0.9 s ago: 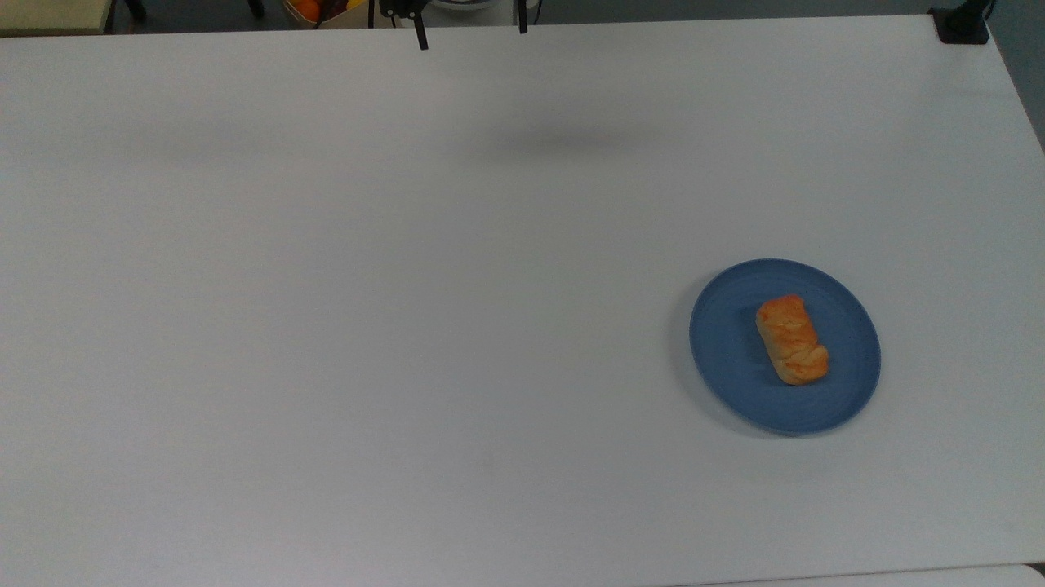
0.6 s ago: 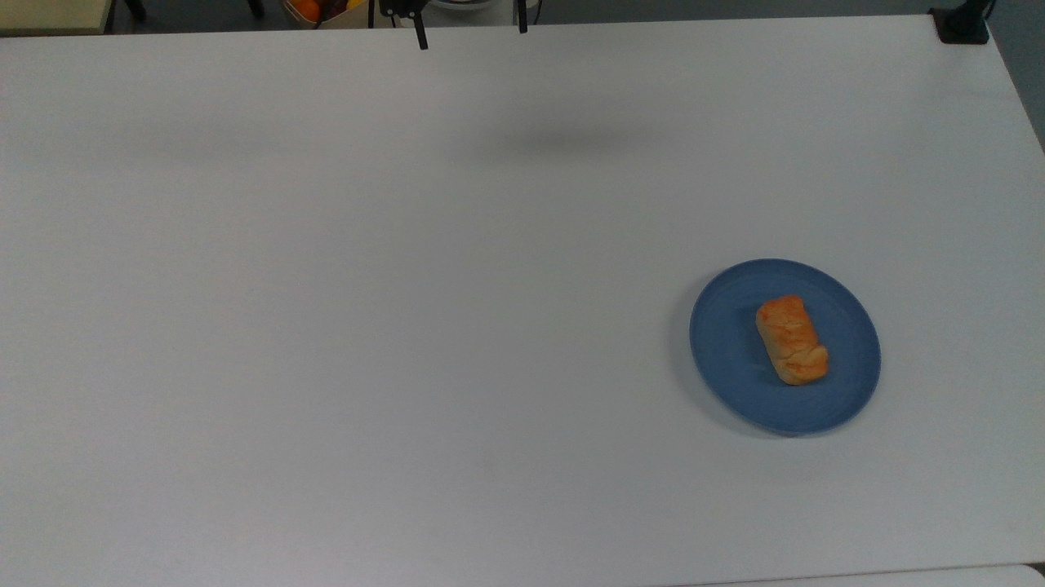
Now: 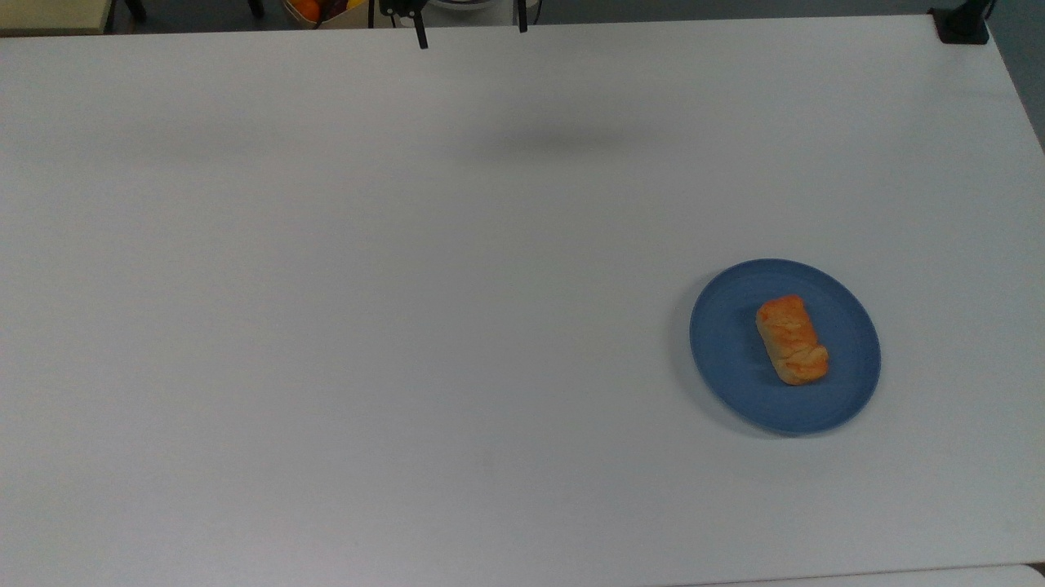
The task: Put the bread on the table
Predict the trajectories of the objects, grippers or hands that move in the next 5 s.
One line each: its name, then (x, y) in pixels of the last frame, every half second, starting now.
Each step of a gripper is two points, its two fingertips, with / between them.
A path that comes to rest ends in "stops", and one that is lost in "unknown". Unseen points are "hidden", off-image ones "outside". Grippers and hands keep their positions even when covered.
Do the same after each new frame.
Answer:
gripper: (426, 38)/(516, 25) (456, 28)/(540, 10) (550, 79)/(629, 67) (644, 168)/(722, 156) (693, 228)/(772, 221) (730, 299)/(808, 295) (749, 318)/(824, 314) (759, 330)/(816, 326) (791, 330)/(799, 329) (793, 329)/(798, 329) (799, 318)/(803, 317)

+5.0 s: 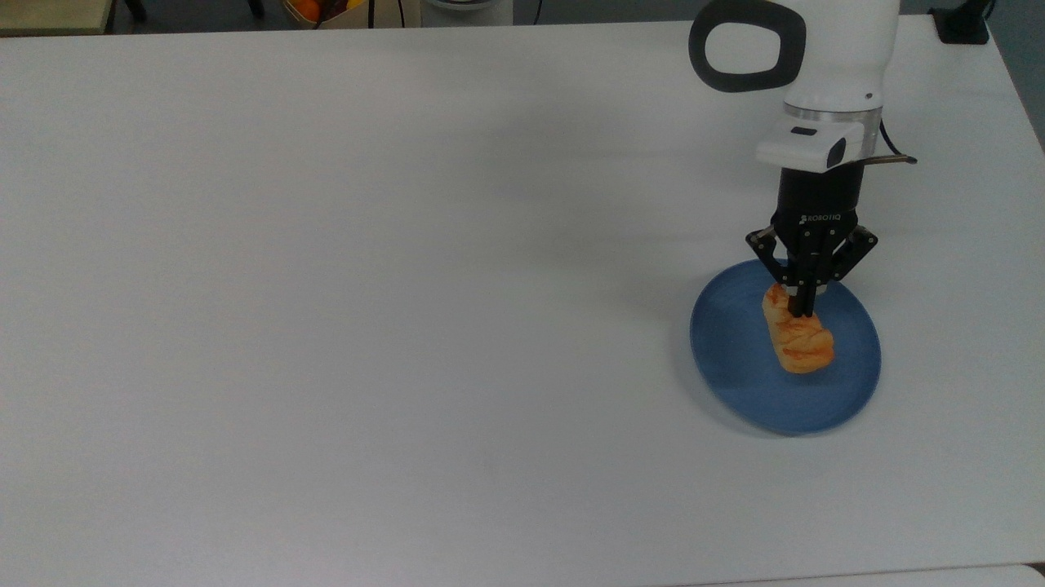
golden bread: (798, 328) (788, 300) (764, 241) (730, 141) (734, 102) (752, 125) (755, 140) (751, 148) stops
gripper: (798, 316)/(803, 316) (789, 285)/(795, 285) (766, 227)/(772, 227) (728, 125)/(732, 124) (735, 86)/(739, 85) (764, 113)/(768, 113) (759, 133)/(762, 133) (739, 133)/(768, 130) (726, 80)/(790, 81) outside outside

